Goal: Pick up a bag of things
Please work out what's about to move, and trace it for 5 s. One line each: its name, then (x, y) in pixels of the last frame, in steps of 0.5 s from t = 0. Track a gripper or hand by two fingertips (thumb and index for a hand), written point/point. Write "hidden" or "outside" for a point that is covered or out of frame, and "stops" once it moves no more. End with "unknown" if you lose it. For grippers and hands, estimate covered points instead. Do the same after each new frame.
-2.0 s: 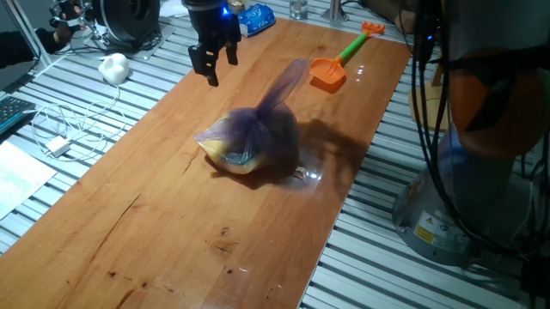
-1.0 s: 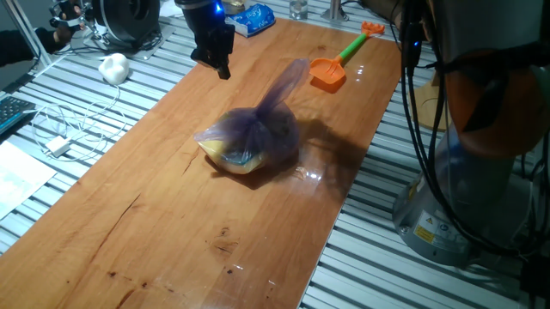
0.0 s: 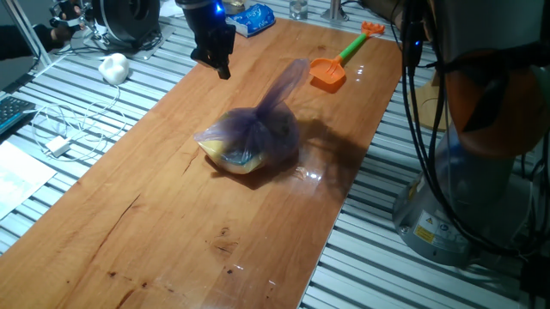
orange and green toy shovel: (340, 58) (340, 58) (340, 58) (340, 58) (340, 58) (340, 58) (340, 58) (341, 59) (341, 59) (321, 70) (302, 83)
human hand on the left: (67, 26)/(78, 26) (65, 24)/(75, 25) (49, 15)/(58, 19) outside outside outside (36, 10)/(41, 16) stops
human hand on the right: outside outside outside outside outside outside outside outside (371, 31)/(361, 32) (347, 24)/(338, 22) (327, 25)/(320, 20)
gripper: (225, 77)/(225, 77) (225, 77)/(225, 77) (225, 77)/(225, 77) (225, 77)/(225, 77) (225, 77)/(225, 76) (223, 79)/(228, 75) (225, 88)/(233, 81) (224, 92)/(236, 81) (223, 95)/(237, 83) (223, 97)/(236, 85) (223, 101)/(237, 90)

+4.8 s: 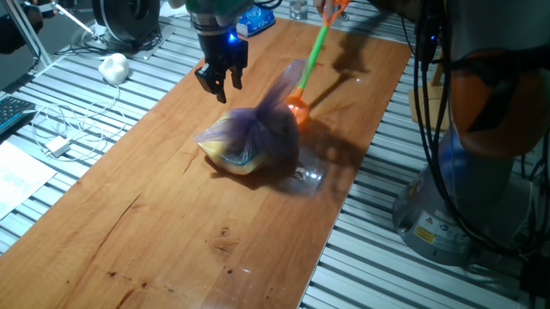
purple plastic bag of things: (253, 136) (247, 136) (235, 141) (219, 144) (204, 145) (196, 147) (201, 153) (211, 165) (219, 176) (216, 183) (214, 184)
orange and green toy shovel: (306, 78) (297, 90) (289, 103) (279, 109) (268, 113) (260, 115) (257, 112) (261, 115) (273, 124) (278, 128) (279, 131)
human hand on the right: (329, 18)/(321, 15) (325, 35)/(318, 29) (320, 63)/(312, 56) (311, 69)/(306, 62) (302, 76)/(299, 70) (296, 78)/(292, 74) (290, 72)/(283, 68) (289, 74)/(279, 73) (300, 78)/(291, 77) (306, 81)/(297, 82) (308, 87)/(301, 88)
gripper: (222, 99)/(236, 87) (223, 104)/(238, 92) (223, 102)/(238, 92) (223, 102)/(238, 91) (222, 97)/(236, 87) (221, 95)/(236, 85) (218, 82)/(234, 73) (207, 85)/(225, 77) (202, 80)/(219, 72) (200, 91)/(218, 83) (206, 103)/(224, 96)

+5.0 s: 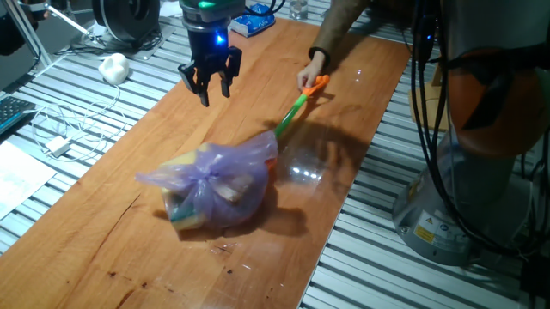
purple plastic bag of things: (214, 184) (217, 182) (219, 180) (219, 180) (235, 183) (258, 185) (267, 183) (267, 183) (253, 168) (235, 144) (215, 124)
orange and green toy shovel: (279, 131) (279, 106) (279, 86) (211, 126) (188, 146) (232, 116) (291, 125) (334, 182) (311, 168) (296, 134) (287, 106)
human hand on the left: (29, 20)/(36, 26) (30, 19)/(37, 25) (30, 19)/(37, 25) (34, 12)/(41, 17) (35, 9)/(42, 13) (33, 10)/(40, 15) (32, 10)/(39, 15) (32, 10)/(39, 15) (32, 10)/(39, 15) (35, 8)/(42, 13) (36, 7)/(43, 11)
human hand on the right: (308, 87)/(301, 88) (307, 64)/(297, 65) (305, 45)/(295, 46) (257, 73)/(244, 76) (227, 83)/(215, 86) (247, 51)/(238, 53) (303, 58)/(295, 59) (357, 115)/(351, 118) (348, 112)/(340, 115) (332, 83)/(325, 86) (326, 60)/(319, 64)
gripper: (206, 103)/(224, 96) (204, 102)/(227, 91) (203, 101)/(228, 90) (204, 102)/(227, 89) (209, 102)/(223, 92) (200, 109)/(216, 99) (196, 109)/(218, 95) (198, 111)/(217, 100) (199, 112)/(217, 101) (200, 104)/(221, 91) (212, 92)/(230, 80)

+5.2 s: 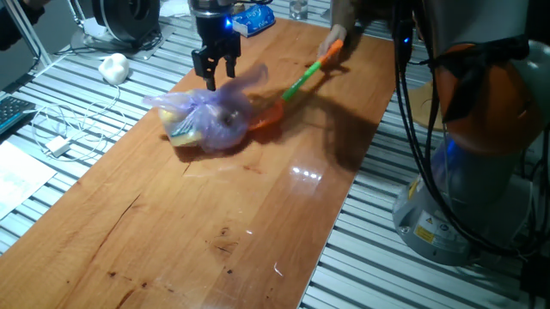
purple plastic bag of things: (206, 117) (195, 109) (195, 109) (195, 109) (195, 109) (195, 109) (195, 109) (197, 109) (198, 111) (200, 109) (212, 101)
orange and green toy shovel: (285, 96) (279, 82) (303, 53) (316, 33) (306, 43) (298, 49) stops
human hand on the right: (326, 53)/(319, 57) (328, 44)/(320, 47) (348, 20)/(338, 21) (363, 4)/(355, 6) (363, 13)/(352, 14) outside outside outside outside outside (372, 9)/(367, 6)
gripper: (212, 89)/(230, 77) (194, 88)/(215, 76) (176, 101)/(200, 88) (180, 97)/(203, 85) (184, 97)/(200, 88) (183, 96)/(201, 87) (175, 90)/(196, 78) (179, 95)/(200, 84) (184, 103)/(202, 91) (193, 101)/(200, 95) (207, 87)/(207, 87)

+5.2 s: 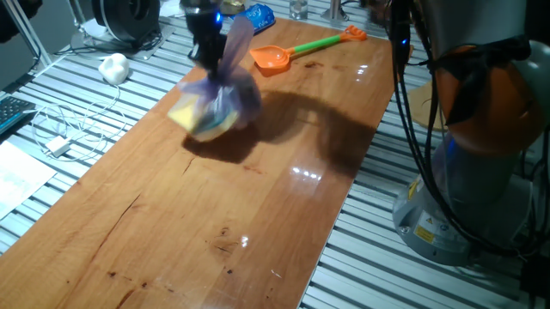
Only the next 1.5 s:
purple plastic bag of things: (217, 98) (234, 74) (236, 71) (238, 69)
gripper: (213, 79)/(213, 79) (229, 53)/(229, 53) (232, 48)/(232, 48) (235, 47)/(235, 47)

